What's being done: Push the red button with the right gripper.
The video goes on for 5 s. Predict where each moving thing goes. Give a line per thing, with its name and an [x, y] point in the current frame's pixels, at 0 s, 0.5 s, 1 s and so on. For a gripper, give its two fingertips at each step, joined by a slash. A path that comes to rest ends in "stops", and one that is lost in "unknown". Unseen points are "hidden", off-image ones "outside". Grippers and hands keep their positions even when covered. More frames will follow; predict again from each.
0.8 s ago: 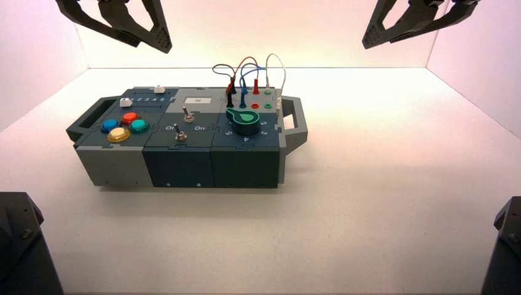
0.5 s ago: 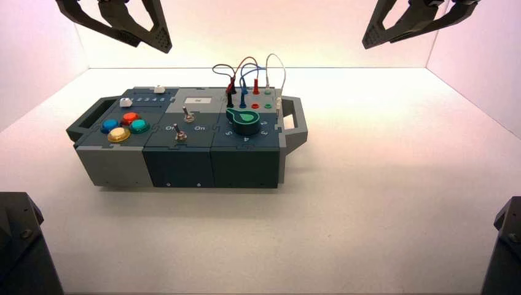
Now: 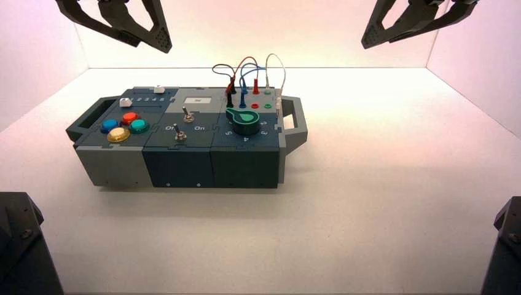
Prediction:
robot's left gripper: [118, 38]/[170, 51] [93, 34]/[146, 45] [29, 9]/[88, 18] [29, 6]/[86, 12] [59, 8]/[99, 11] outside/[83, 2] outside outside outside outside outside
robot's right gripper: [363, 43]/[421, 35] [357, 44]/[414, 34] [355, 41]/[412, 32] [351, 44]/[405, 33] [352, 44]/[406, 33] outside [182, 25]/[236, 12] [128, 54]/[180, 37] [103, 70]/[143, 55] [116, 95]/[131, 88] [113, 99]/[122, 95]

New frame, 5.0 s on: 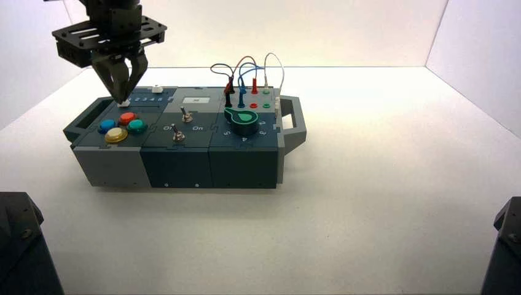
robot's left gripper: outside outside outside outside outside outside outside outside outside outside [23, 19]/[92, 19]
robot's right gripper: [113, 99]/[122, 95] [118, 107]/[122, 105] [116, 104]/[117, 104] [126, 111]/[127, 111] [128, 112]/[128, 112] [126, 110]/[126, 109] [117, 71]/[117, 71] [125, 7]/[125, 7] outside outside outside

